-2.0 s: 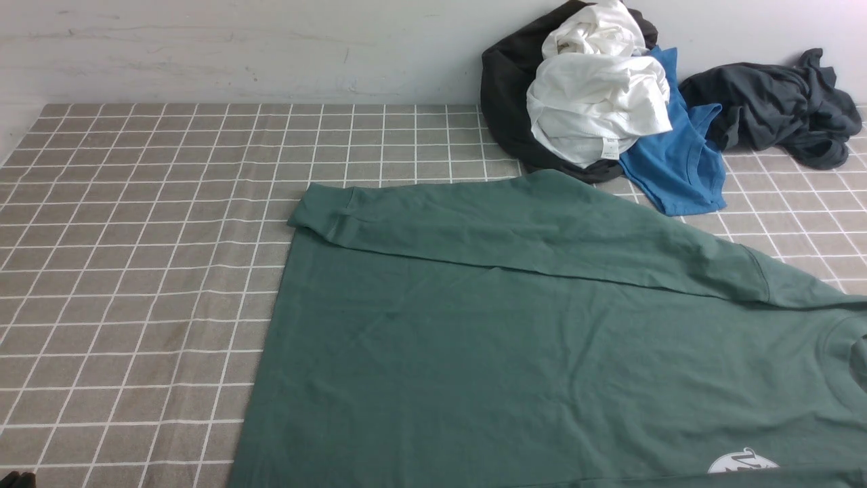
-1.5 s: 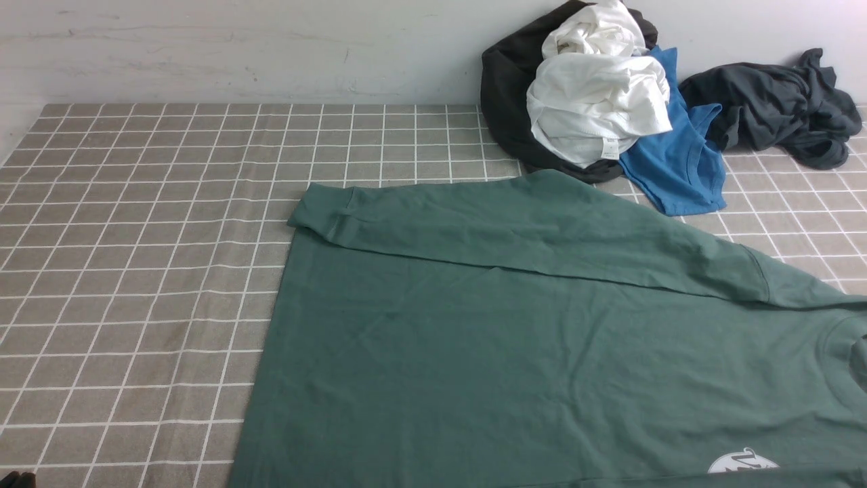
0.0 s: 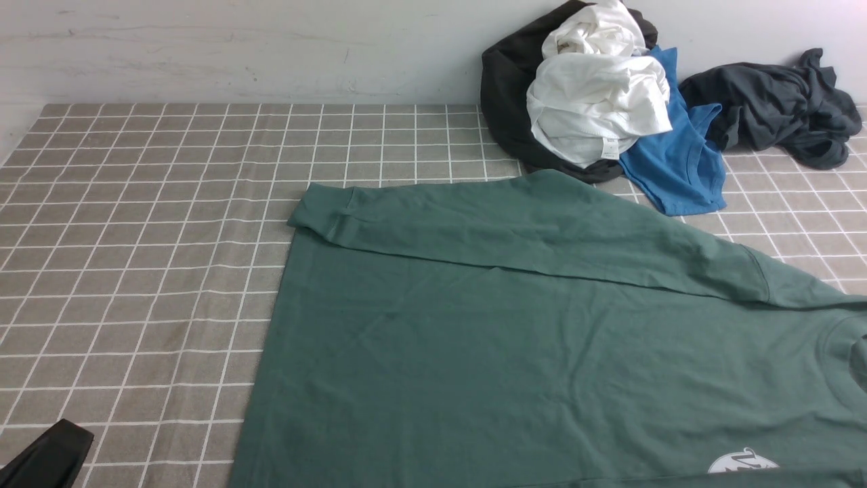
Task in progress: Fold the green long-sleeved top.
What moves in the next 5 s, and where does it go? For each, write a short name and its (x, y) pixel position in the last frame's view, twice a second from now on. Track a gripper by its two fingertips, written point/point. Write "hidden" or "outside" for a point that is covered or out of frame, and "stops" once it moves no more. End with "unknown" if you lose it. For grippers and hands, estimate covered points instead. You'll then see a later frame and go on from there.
robot's left gripper: (76, 434)/(76, 434) (112, 423)/(112, 423) outside outside outside (329, 325)/(330, 327) (313, 330)/(332, 347) (302, 206)/(348, 224) (322, 225)/(353, 235) (336, 216)/(339, 217) (317, 279)/(320, 280)
robot's right gripper: outside outside outside outside outside outside (839, 487)/(839, 487) (837, 449)/(837, 449) (841, 441)/(841, 441) (842, 441)/(842, 441) outside

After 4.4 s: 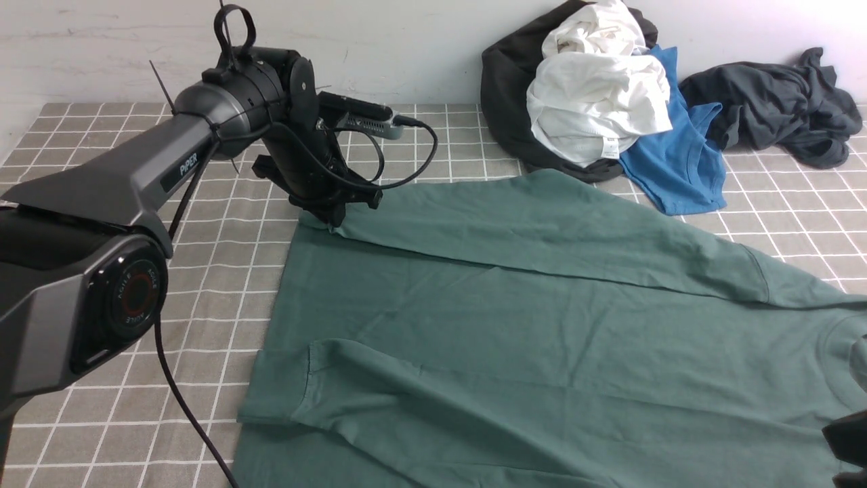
green long-sleeved top: (545, 348) (546, 360) (543, 367) (542, 369) (542, 369) (542, 369) (537, 371) (516, 379) (512, 382) stops
robot's left gripper: (337, 218)/(340, 219) (317, 230)/(320, 231) (248, 443)/(251, 445) (229, 440)/(265, 464) outside outside outside outside outside stops
robot's right gripper: (842, 441)/(842, 441) outside outside outside outside outside outside outside outside outside outside

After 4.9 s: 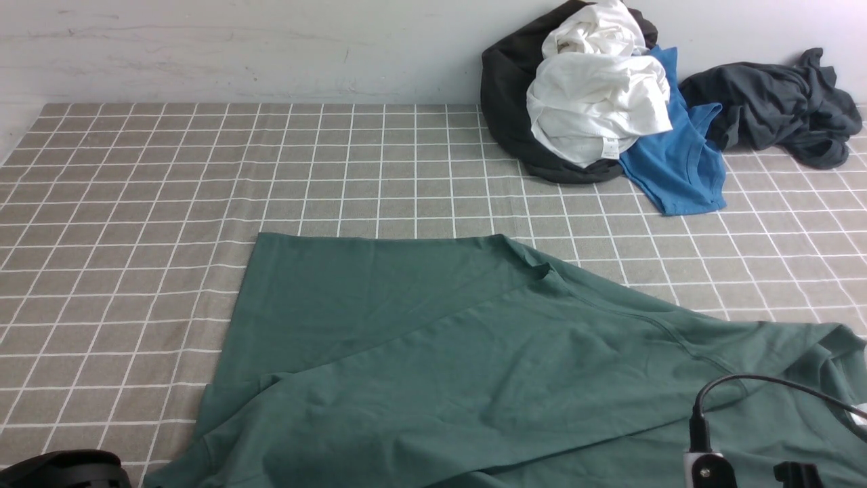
green long-sleeved top: (512, 382) (499, 370) (496, 324) (494, 324) (492, 324) (490, 324) (490, 324) (490, 324) (495, 323) (520, 319) (528, 297)
robot's left gripper: outside (179, 435)/(181, 438) (231, 239)/(233, 241) (257, 233)/(266, 244) (225, 214)/(254, 232) (248, 240)/(249, 241) (259, 289)/(259, 289) (244, 362)/(244, 362) (240, 363)/(240, 363) (232, 350)/(232, 350) (140, 213)/(140, 213)
robot's right gripper: outside (751, 406)/(752, 403) (667, 255)/(667, 253) (642, 255)/(653, 245) (541, 289)/(564, 272) (537, 214)/(564, 205) (687, 233)/(720, 222) (836, 329)/outside (806, 367)/(859, 377) outside (760, 121)/(763, 120)

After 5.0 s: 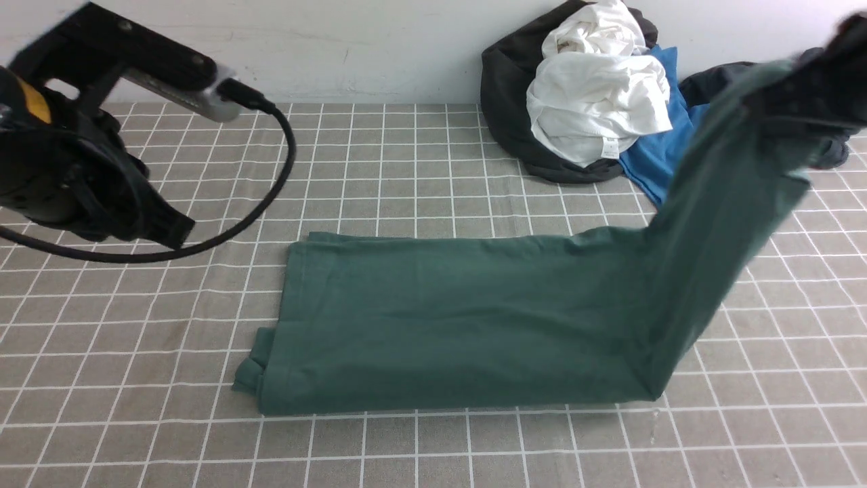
green long-sleeved top: (528, 297) (429, 321) (426, 325) (423, 328) stops
robot's left gripper: (140, 213)/(140, 213) (10, 201)/(10, 201) outside (0, 230)/(0, 230) (6, 234)/(6, 234) outside outside outside stops
robot's right gripper: (760, 121)/(763, 120) (373, 224)/(375, 223) (273, 298)/(301, 284) (346, 324)/(391, 293) (302, 324)/(348, 289) (277, 319)/(324, 286) (335, 181)/(356, 163) (583, 201)/(583, 201) (827, 297)/(827, 297) (806, 289)/(806, 289) outside

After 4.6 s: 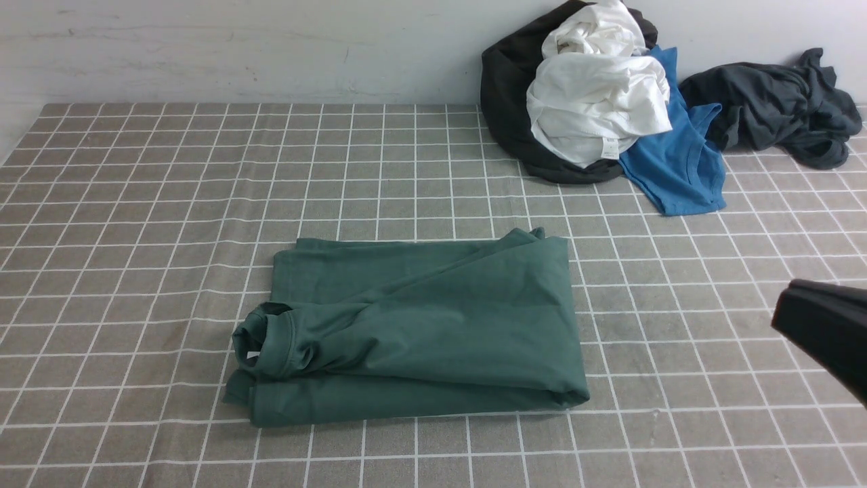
robot's left gripper: outside outside outside outside outside outside outside (8, 484)/(8, 484) stops
robot's right gripper: (796, 291)/(796, 291) outside outside outside stops

